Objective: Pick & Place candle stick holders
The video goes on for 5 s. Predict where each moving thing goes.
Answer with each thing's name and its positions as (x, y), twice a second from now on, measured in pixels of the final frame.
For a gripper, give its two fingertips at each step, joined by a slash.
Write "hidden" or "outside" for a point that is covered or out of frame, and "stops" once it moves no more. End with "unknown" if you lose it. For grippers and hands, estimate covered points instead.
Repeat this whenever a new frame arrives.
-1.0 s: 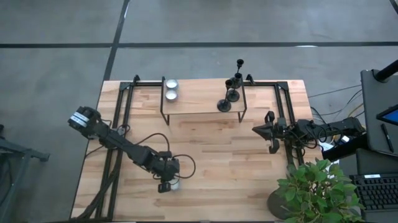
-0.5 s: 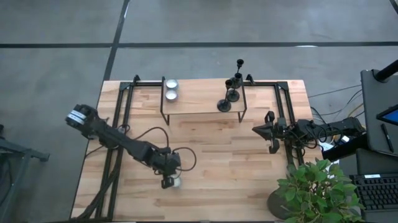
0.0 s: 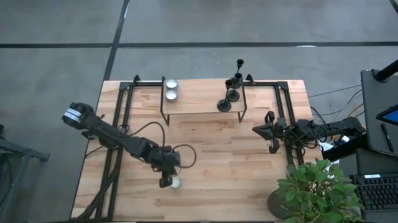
white candle in silver holder: (175, 182) (175, 182) (175, 182) (174, 182) (174, 175) (174, 147) (173, 119) (171, 108) (170, 106) hidden (170, 106)
robot's left gripper: (176, 173)/(176, 174) (172, 173)/(172, 179) (172, 173)/(172, 178) (172, 176)/(172, 176) (175, 173)/(175, 173) (172, 143)/(172, 143) (171, 104)/(171, 104) (169, 100)/(169, 100) (168, 97)/(169, 98) (172, 94)/(174, 96) (177, 118)/(177, 118)

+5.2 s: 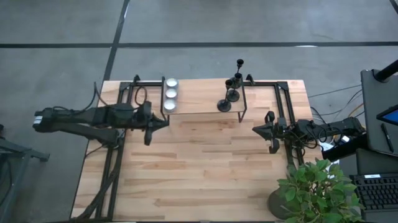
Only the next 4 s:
robot's left gripper: (168, 123)/(168, 123) (155, 126)/(155, 126) stops

